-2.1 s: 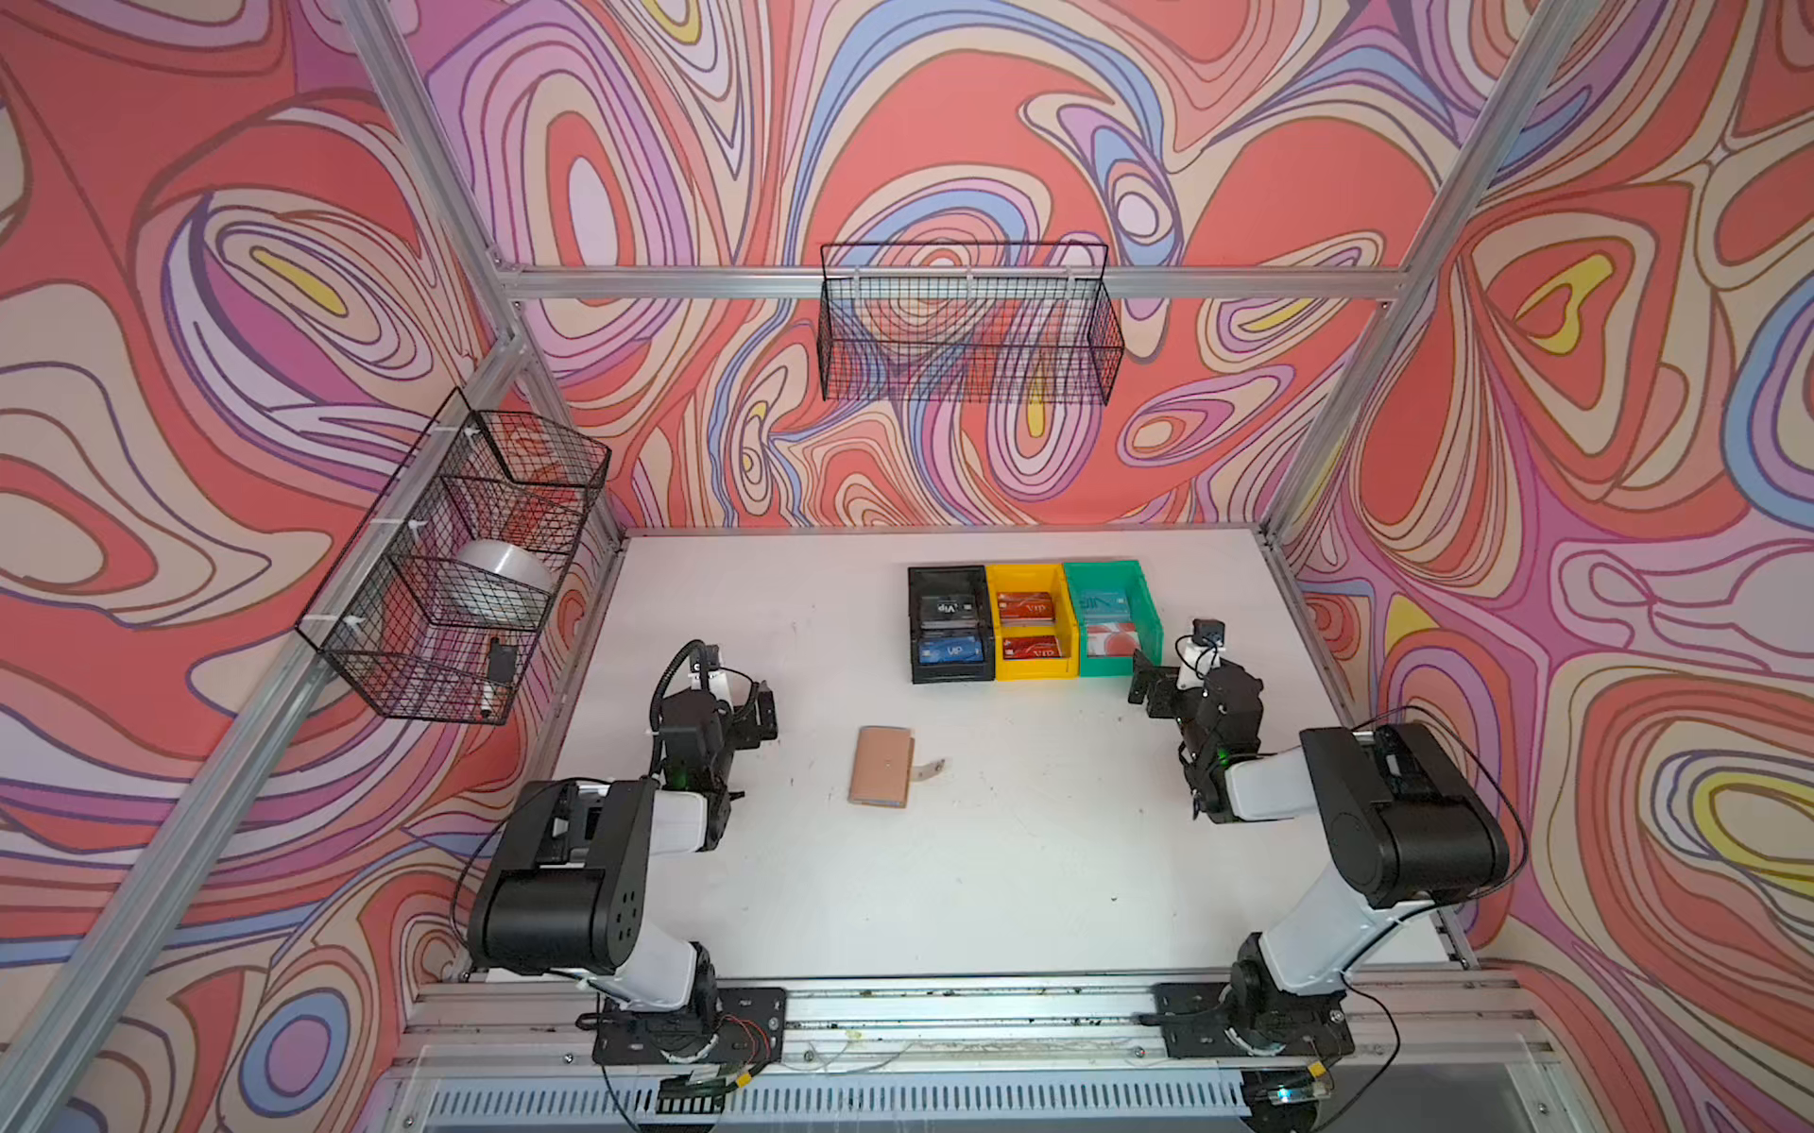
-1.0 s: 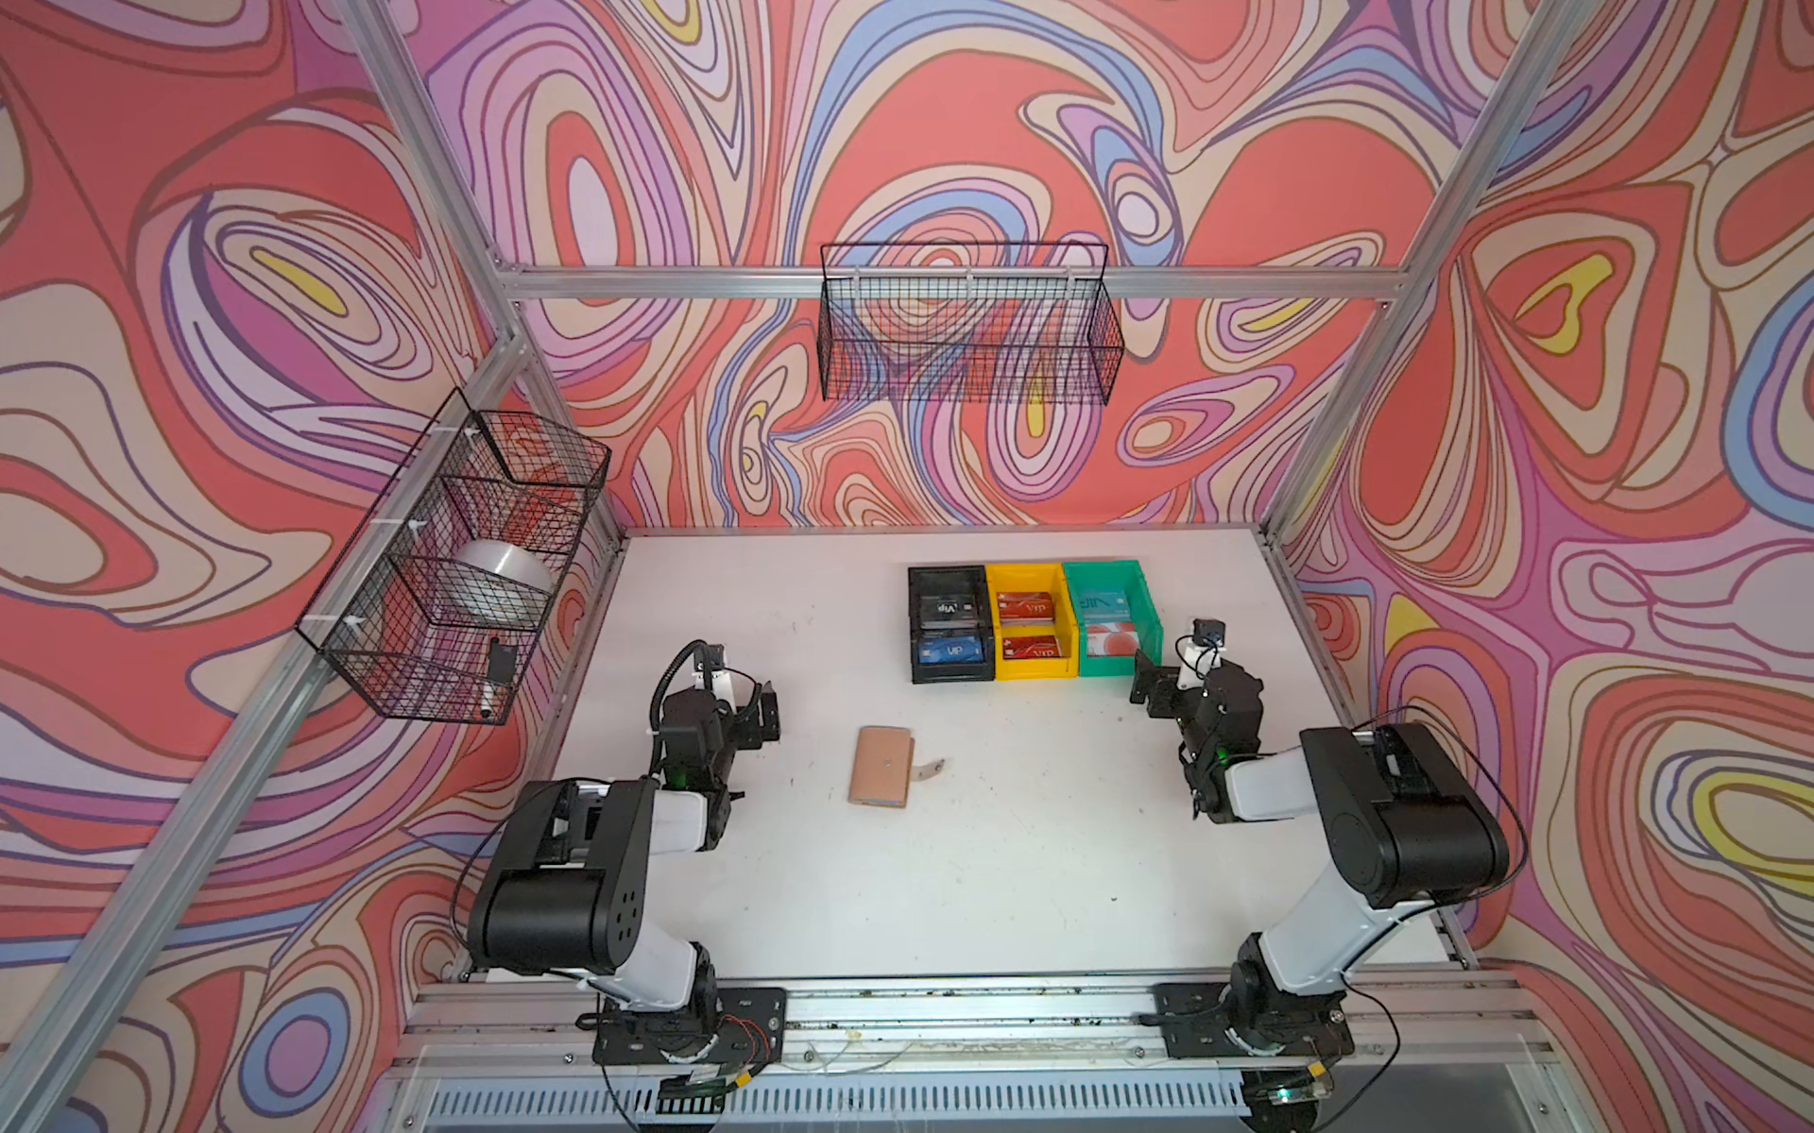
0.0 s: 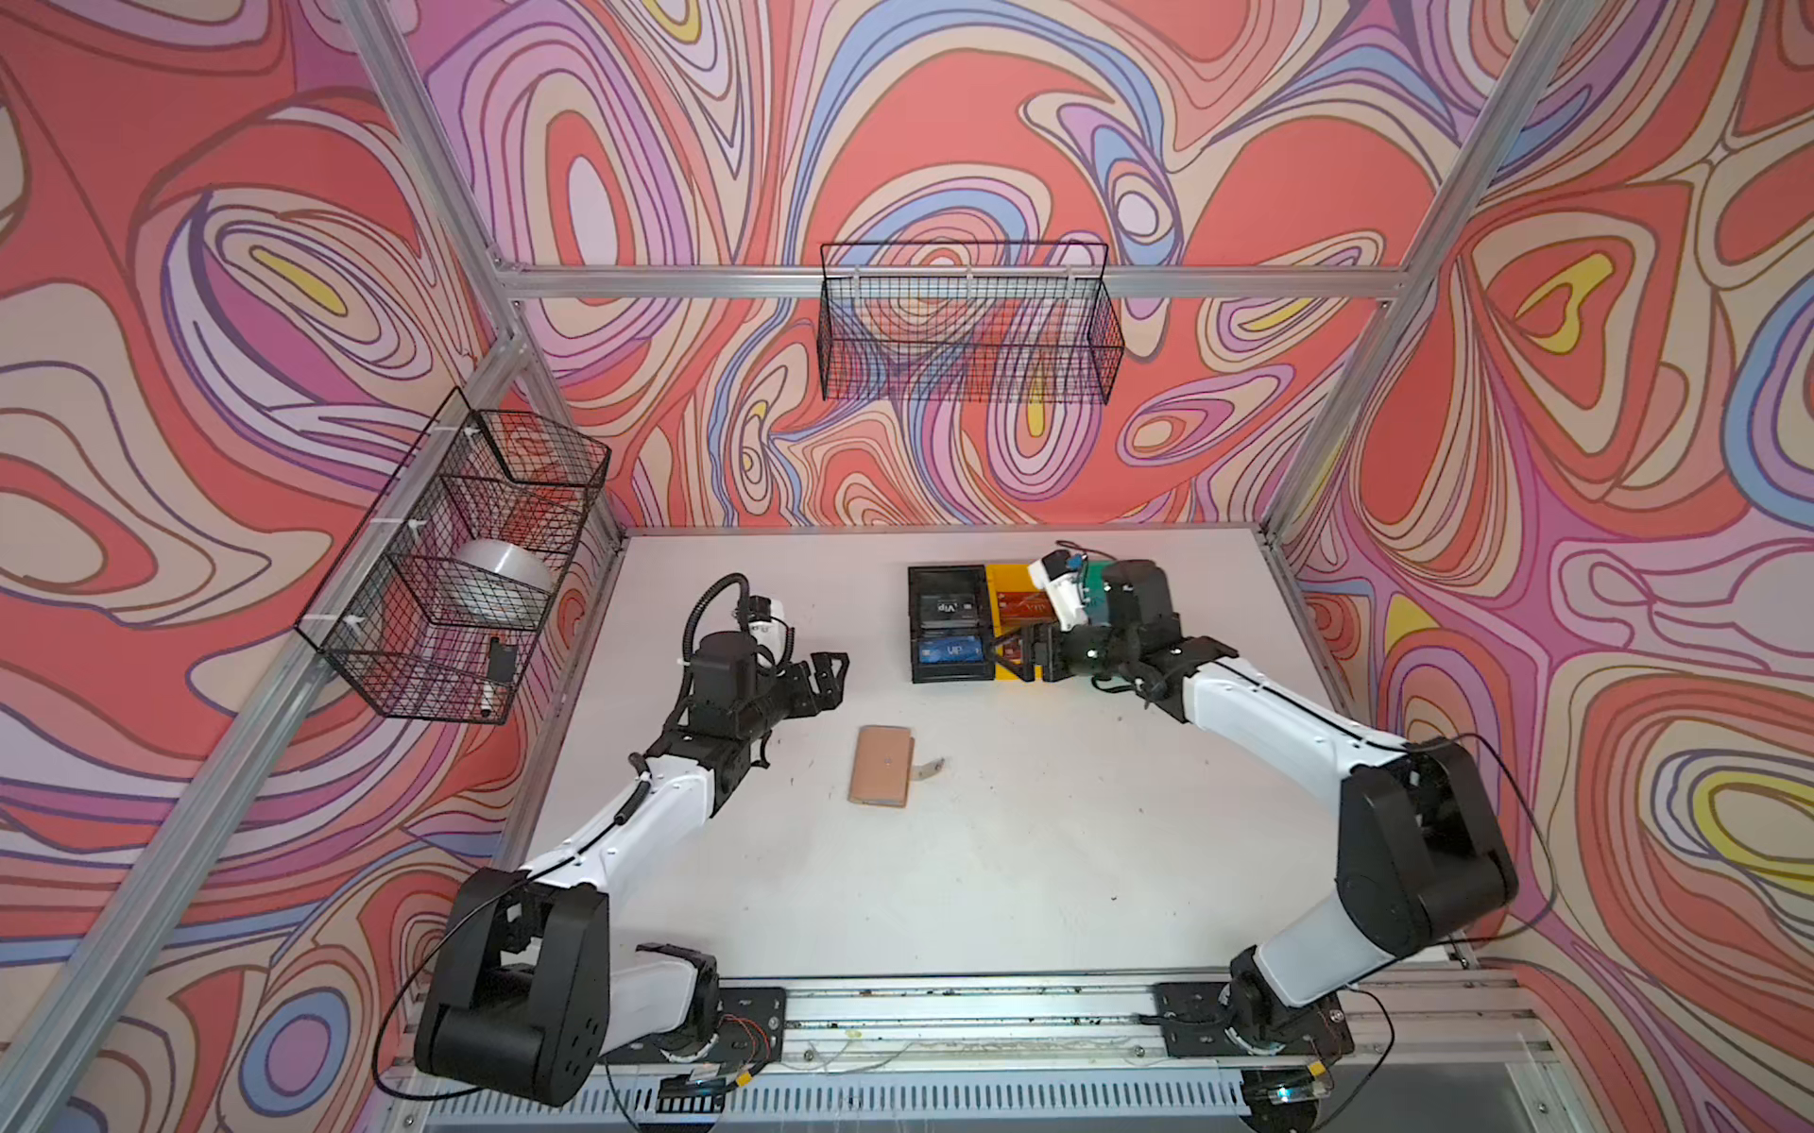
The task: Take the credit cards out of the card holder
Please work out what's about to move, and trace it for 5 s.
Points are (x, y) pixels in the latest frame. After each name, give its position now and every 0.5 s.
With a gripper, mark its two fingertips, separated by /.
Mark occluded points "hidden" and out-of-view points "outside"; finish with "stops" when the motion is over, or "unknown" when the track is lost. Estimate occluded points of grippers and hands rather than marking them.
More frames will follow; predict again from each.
robot's left gripper: (795, 665)/(845, 658) (836, 757)/(865, 745) (850, 768)/(867, 759) (852, 771)/(868, 763) (838, 774)/(855, 766) (784, 764)/(807, 752) (793, 781)/(813, 767) (792, 782)/(815, 764) (795, 766)/(819, 748) (809, 779)/(809, 779) (823, 786)/(823, 786)
robot's right gripper: (983, 650)/(1013, 643) (919, 725)/(939, 725) (897, 737)/(914, 738) (885, 742)/(901, 744) (870, 739)/(883, 742) (830, 748)/(842, 750) (822, 756)/(831, 761) (827, 765)/(834, 768) (822, 770)/(830, 772) (831, 773)/(841, 774) (890, 730)/(905, 728)

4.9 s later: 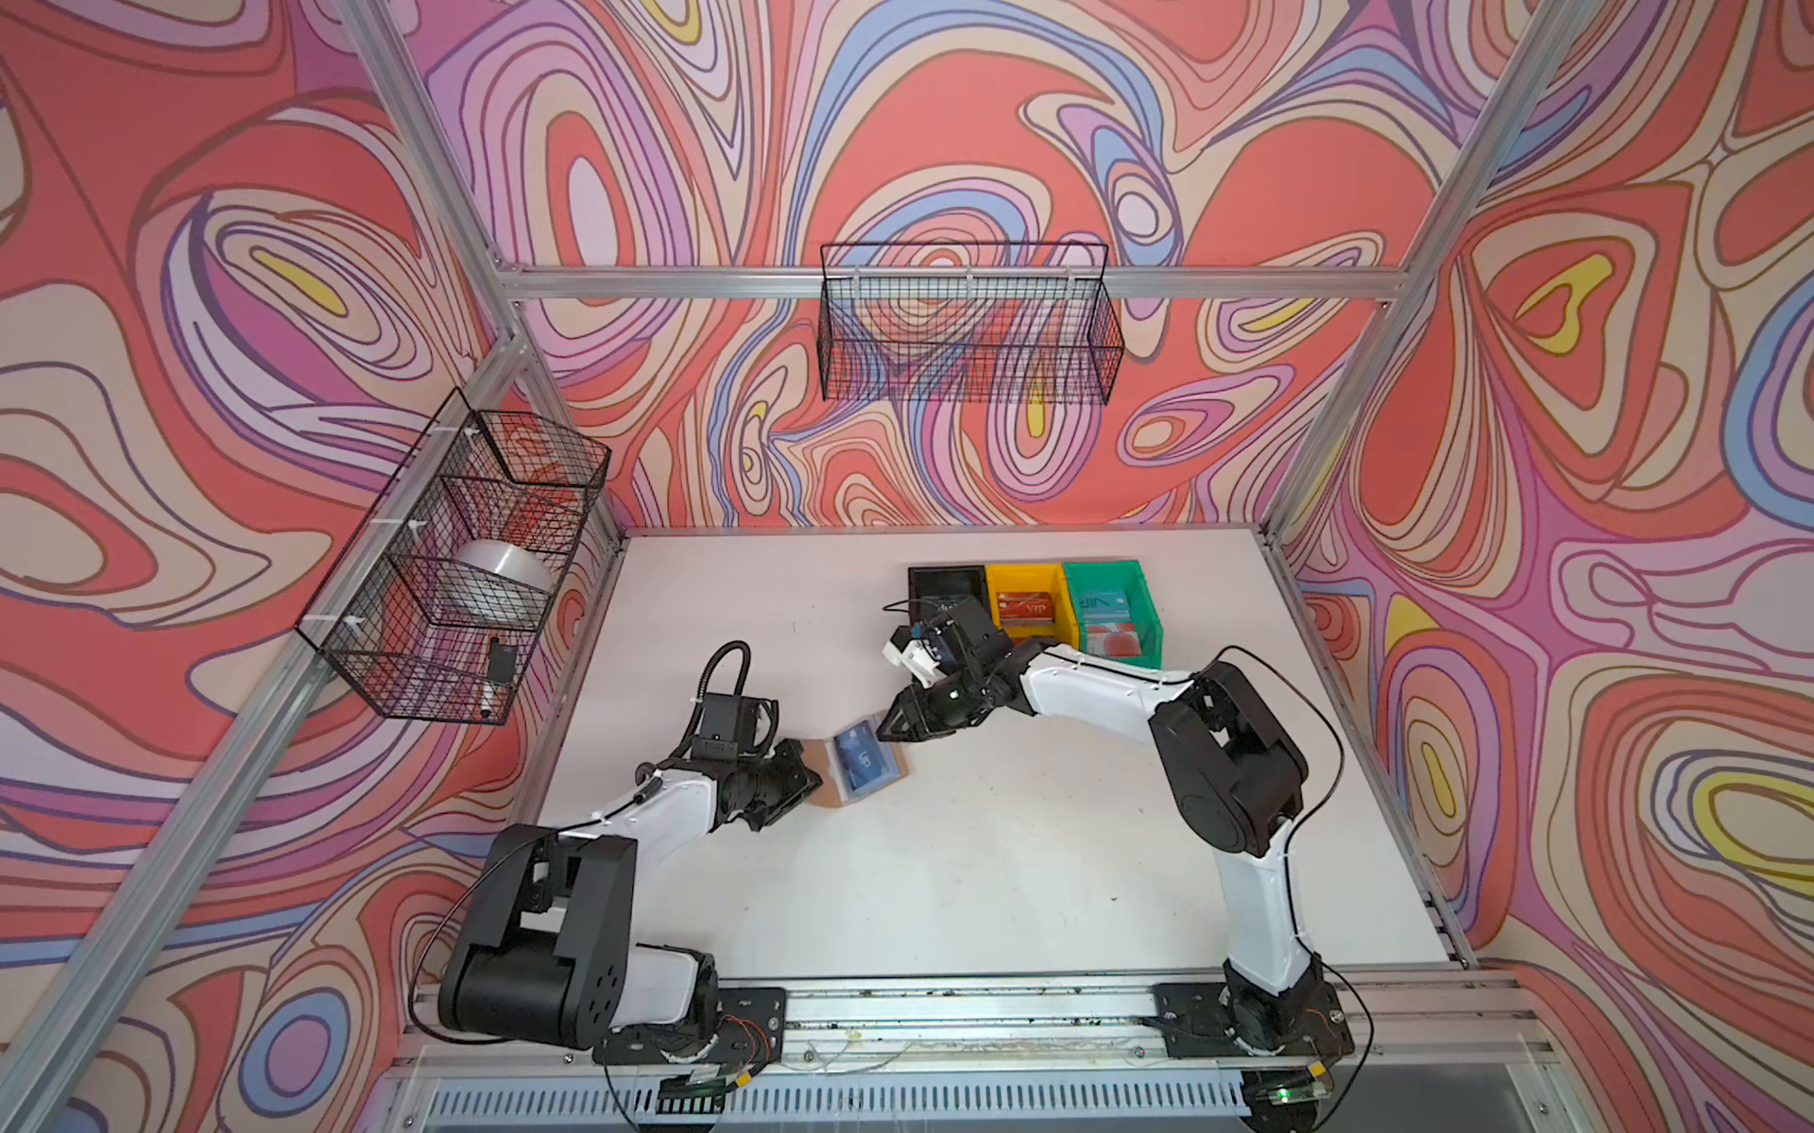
robot's left gripper: (819, 782)/(820, 782) (843, 787)/(843, 787) (840, 783)/(840, 783) (841, 785)/(841, 785) (822, 774)/(836, 764) (829, 743)/(837, 736) (864, 756)/(870, 750) (864, 779)/(870, 772) stops

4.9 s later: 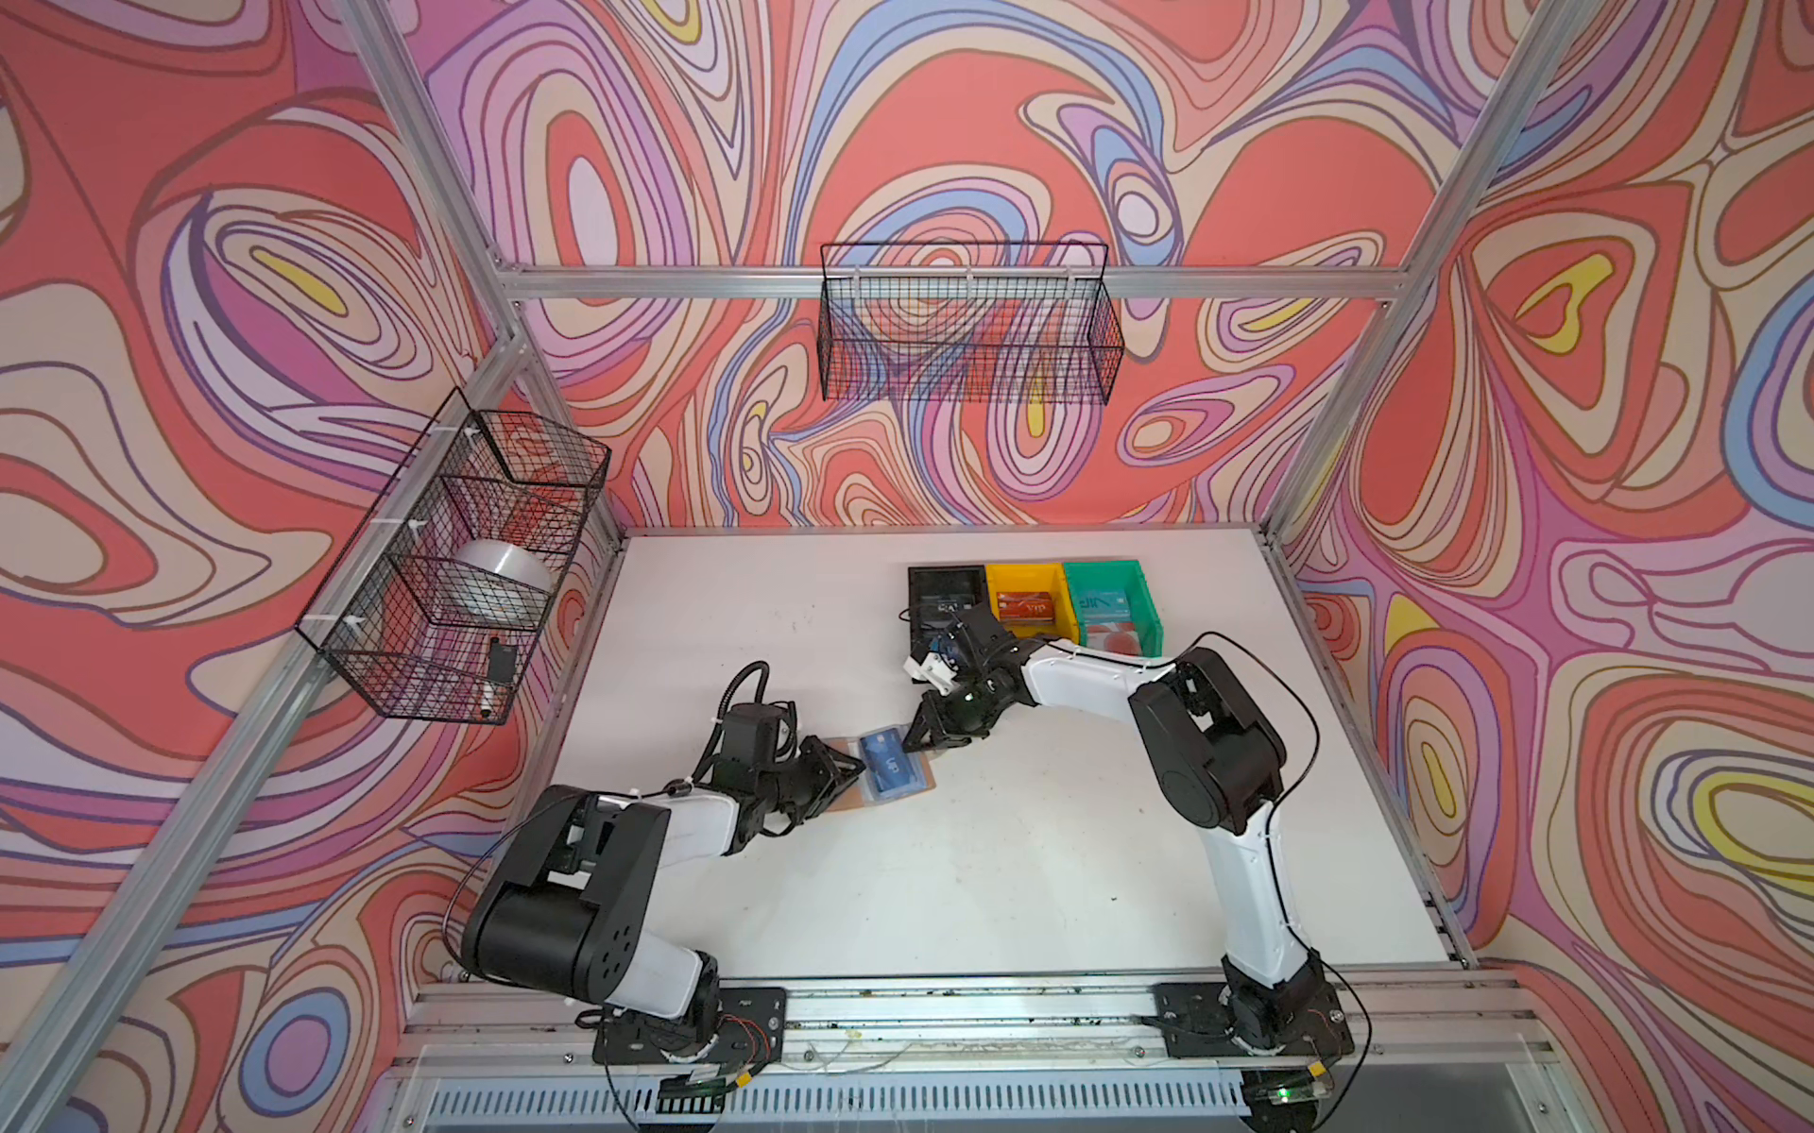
blue credit card: (887, 762) (885, 762) (883, 762) (880, 762) (875, 764) (873, 765) (873, 765) (873, 765) (866, 767) (851, 770) (834, 747)
robot's left gripper: (857, 774)/(863, 766) (859, 774)/(865, 765) (857, 775)/(863, 767) (856, 774)/(862, 766) (858, 772)/(862, 765) (852, 772)/(856, 767) (856, 771)/(858, 766) (857, 769)/(857, 769) (853, 769)/(853, 769) (836, 775)/(836, 775) (818, 742)/(818, 742)

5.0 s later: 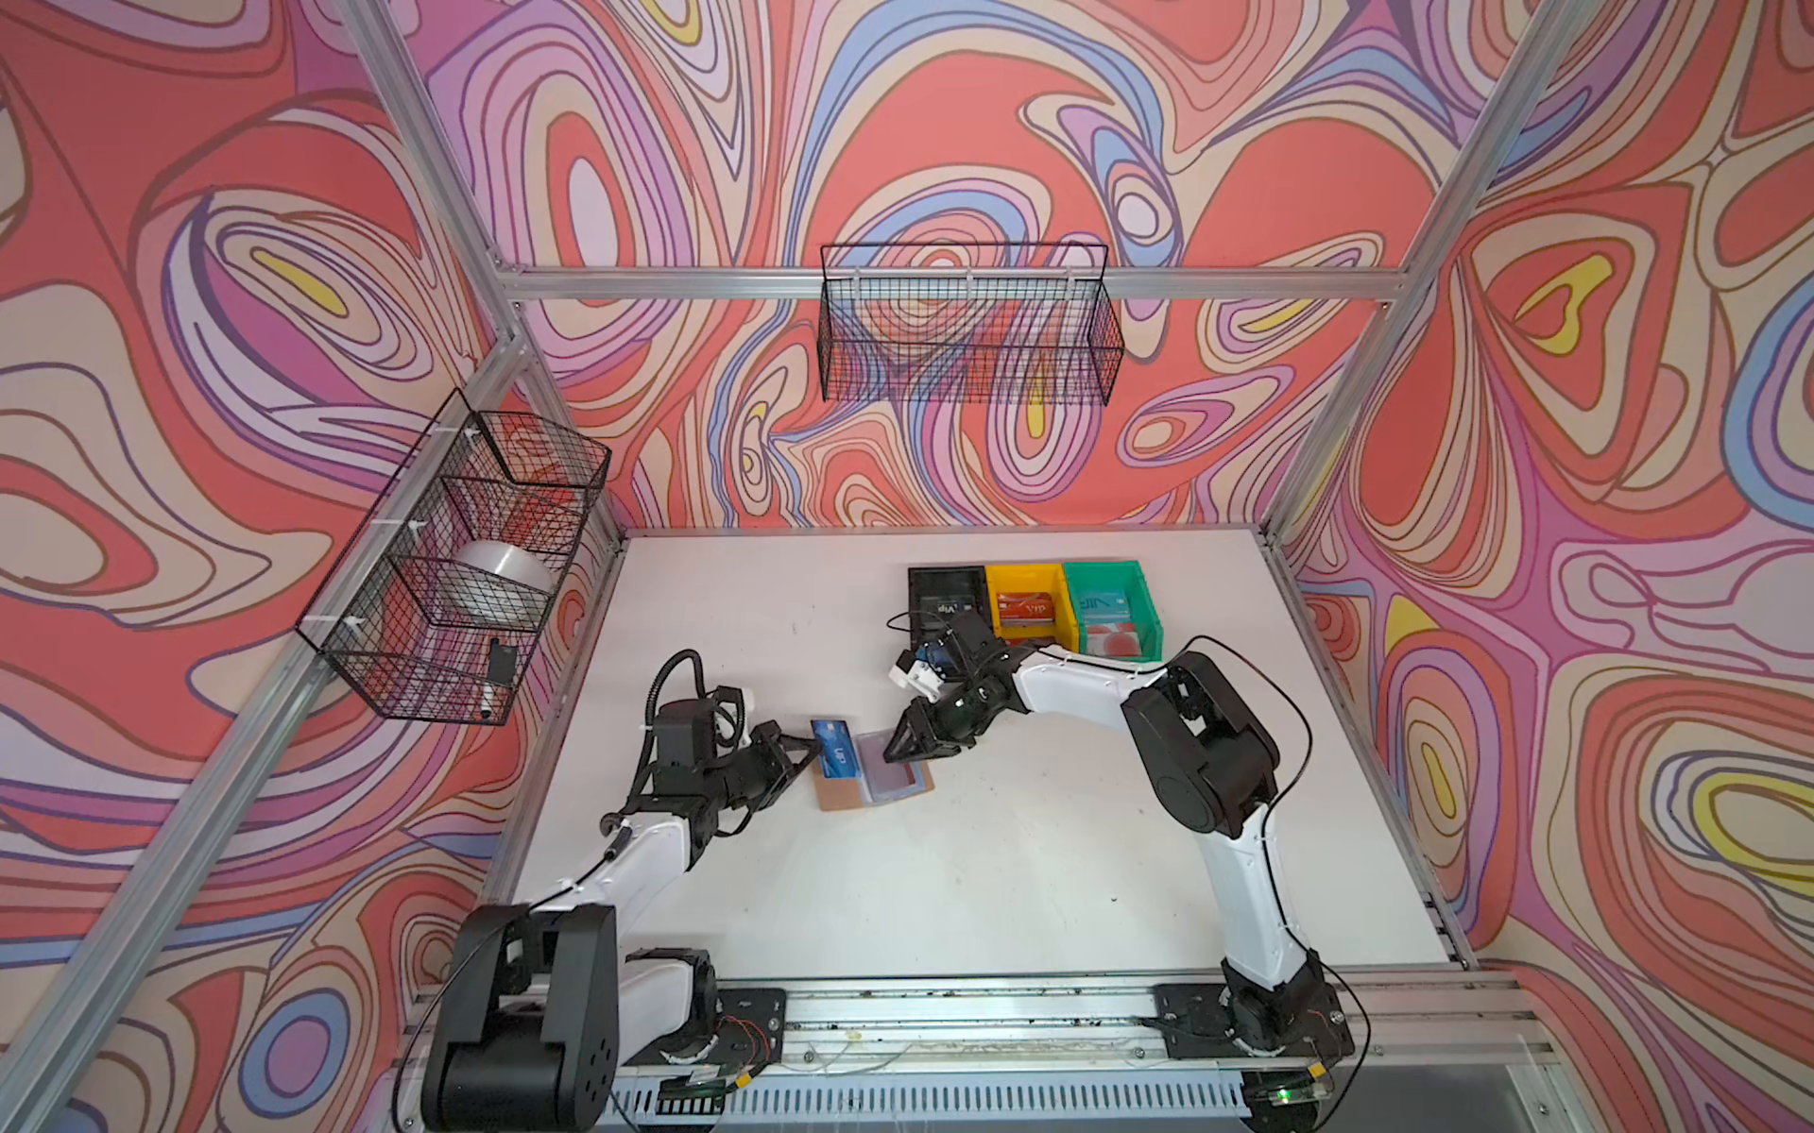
blue credit card: (833, 748) (842, 731) (848, 719) (854, 719) (859, 718) (875, 691) (932, 646) (949, 641) stops
robot's left gripper: (819, 746)/(819, 746) (823, 731)/(823, 731) (832, 721)/(832, 721) (841, 719)/(841, 719) (842, 730)/(842, 729) (841, 739)/(844, 734) (849, 748)/(852, 742) stops
robot's right gripper: (886, 757)/(898, 758) (864, 710)/(878, 714) (866, 719)/(879, 725) (864, 722)/(875, 727) (867, 721)/(867, 721) (882, 691)/(883, 691) (948, 651)/(948, 650) (967, 624)/(967, 623) (965, 636)/(965, 635) (964, 645)/(964, 644) (961, 656)/(961, 655)

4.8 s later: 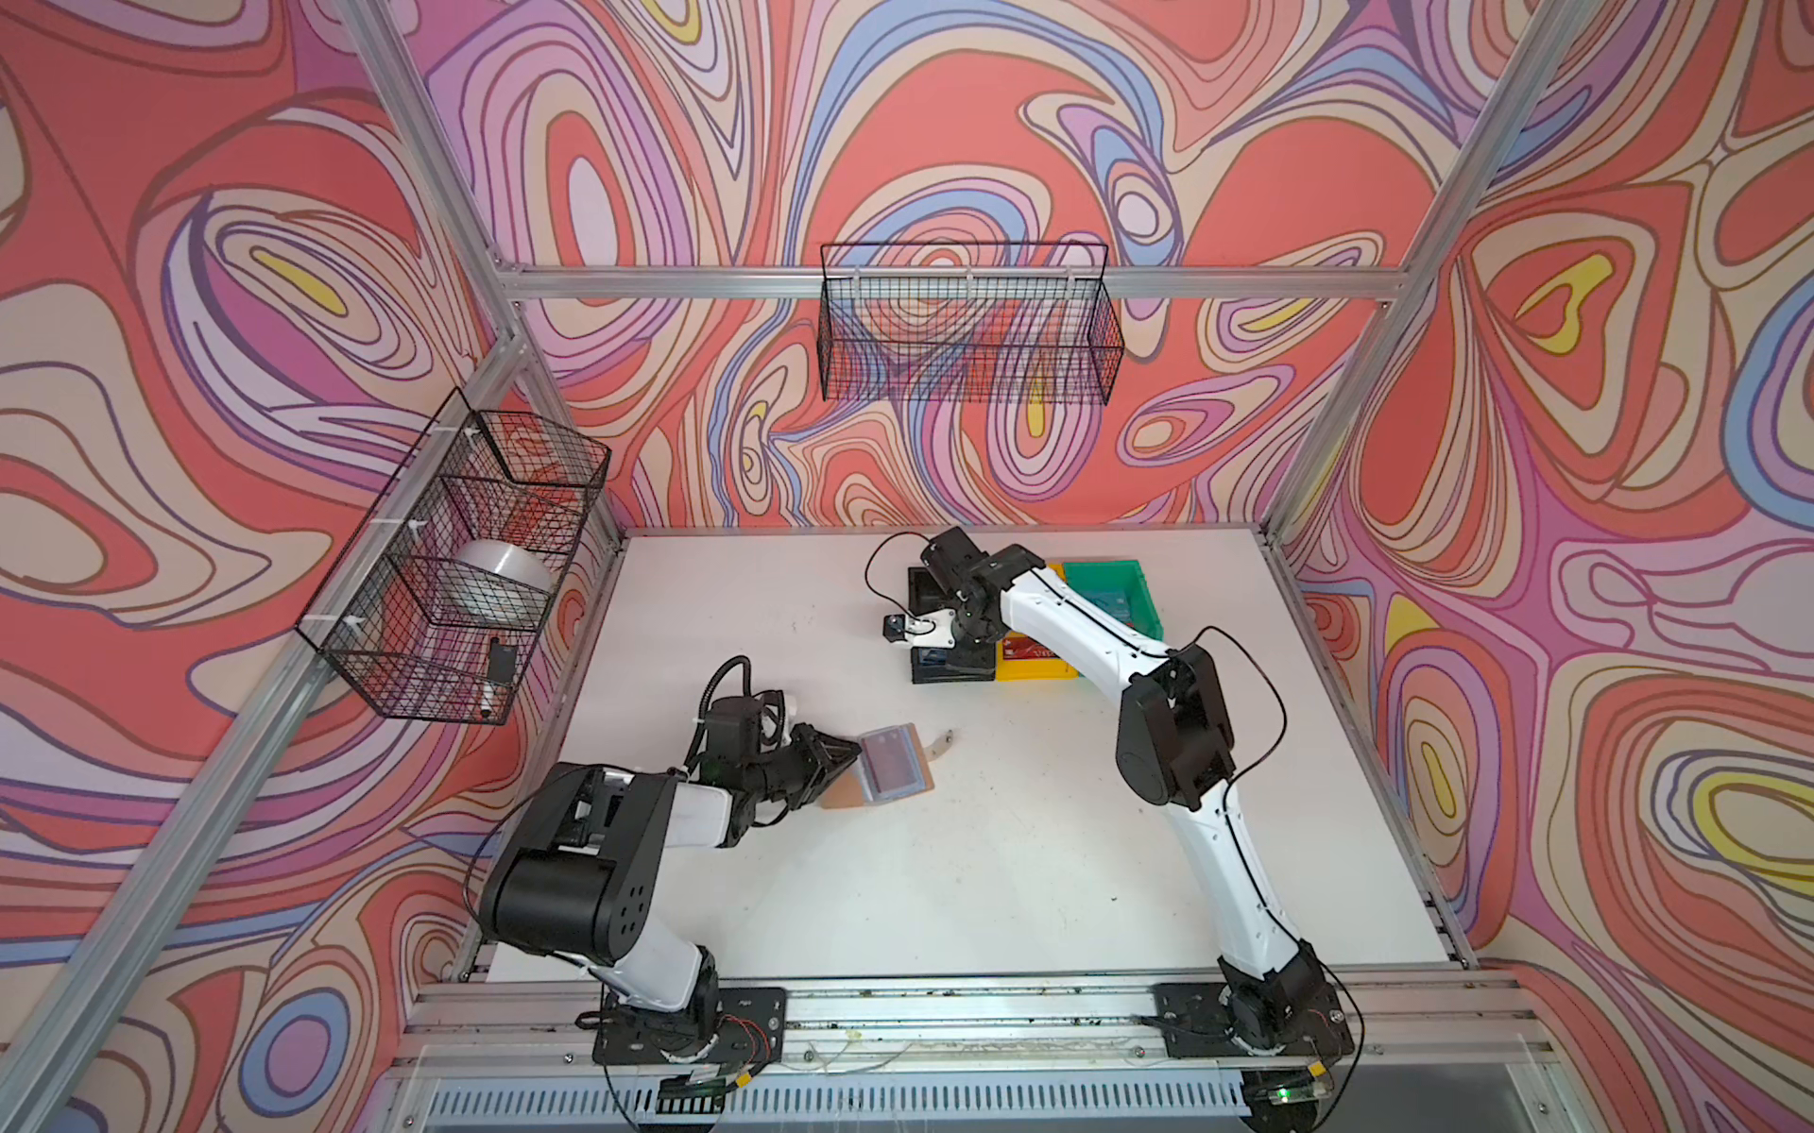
robot's left gripper: (857, 755)/(860, 749) (857, 755)/(860, 750) (858, 755)/(861, 749) (858, 753)/(862, 747) (848, 753)/(852, 749) (839, 772)/(844, 766) (835, 791)/(840, 786) (837, 792)/(842, 787) (837, 791)/(842, 786) (830, 792)/(834, 787) (813, 765)/(819, 760)
robot's right gripper: (961, 656)/(961, 655) (959, 654)/(959, 653) (953, 649)/(953, 639) (946, 630)/(949, 613) (908, 641)/(917, 630) (903, 735)/(907, 734) (906, 745)/(908, 744) (900, 746)/(902, 746) (892, 744)/(894, 743) (880, 748)/(882, 747) (879, 757)/(881, 756)

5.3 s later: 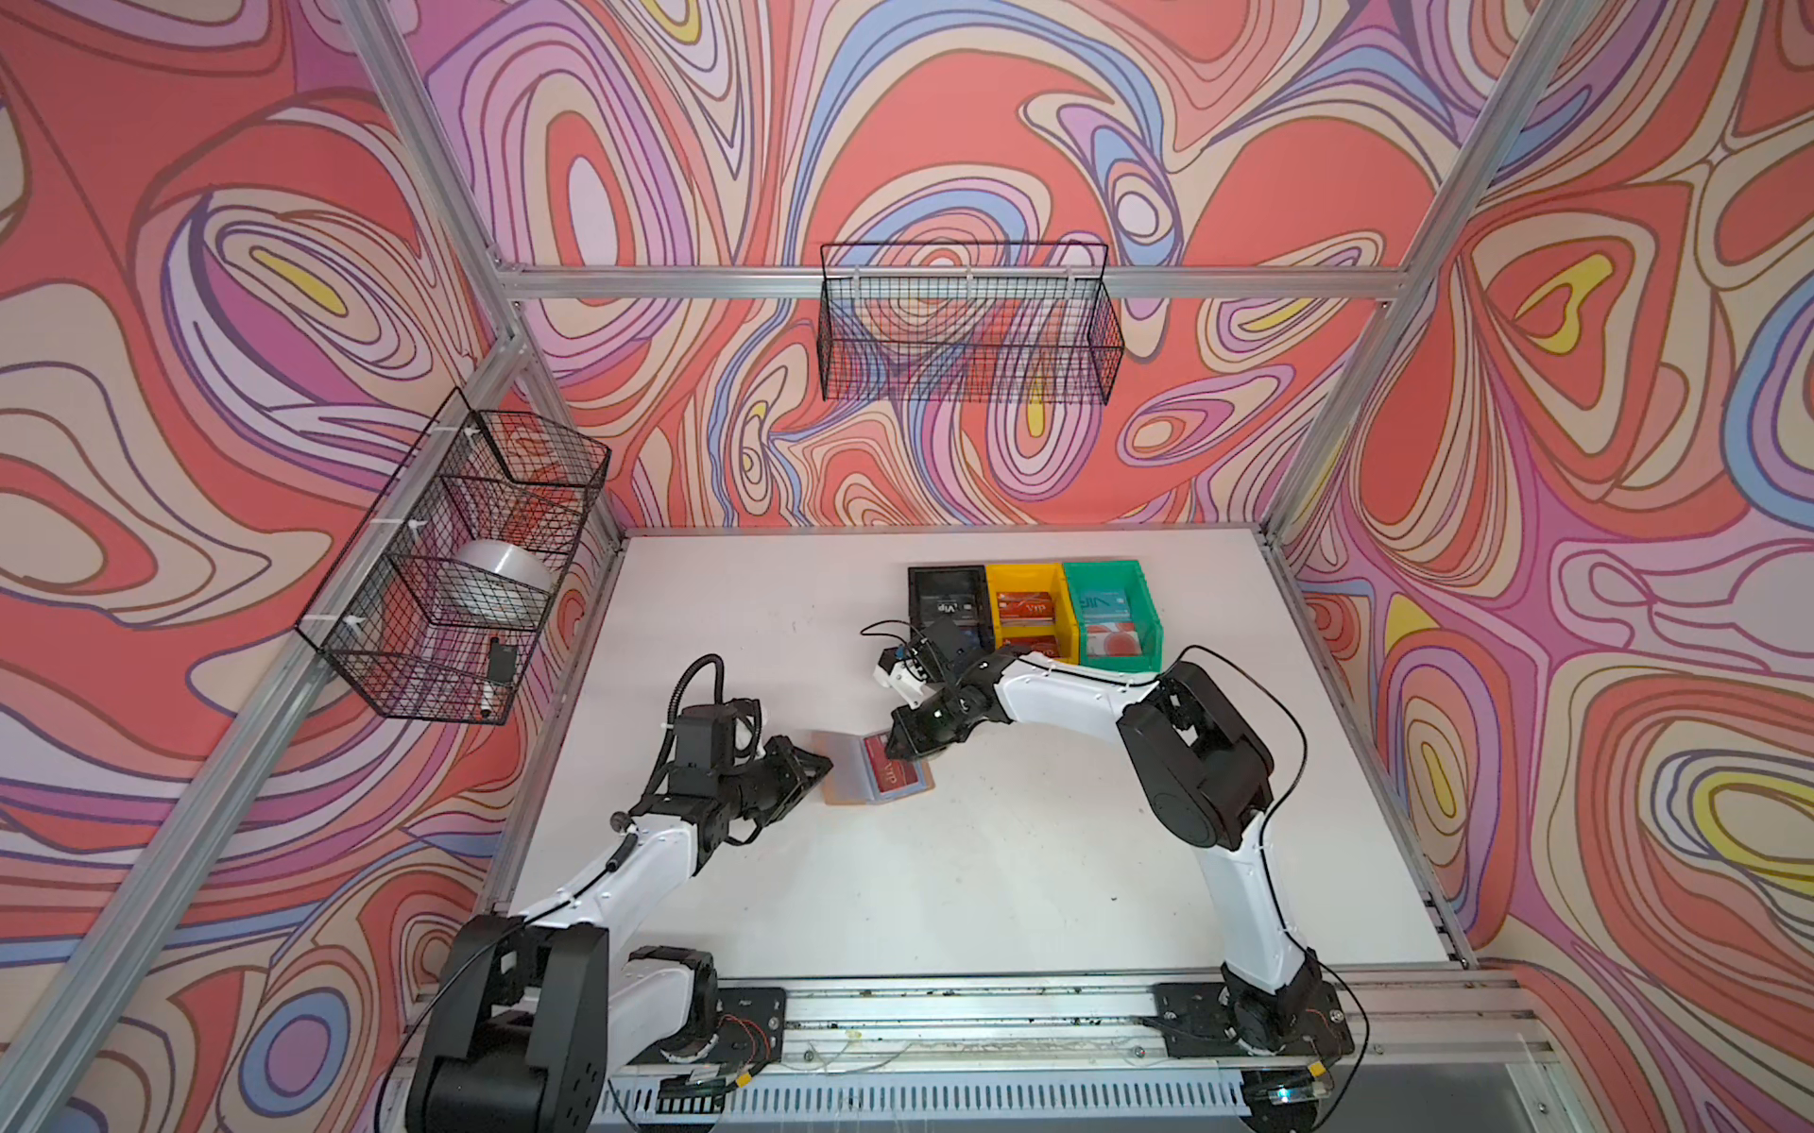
robot's left gripper: (827, 768)/(830, 763) (838, 764)/(841, 759) (849, 770)/(853, 764) (856, 771)/(859, 766) (858, 770)/(861, 764) stops

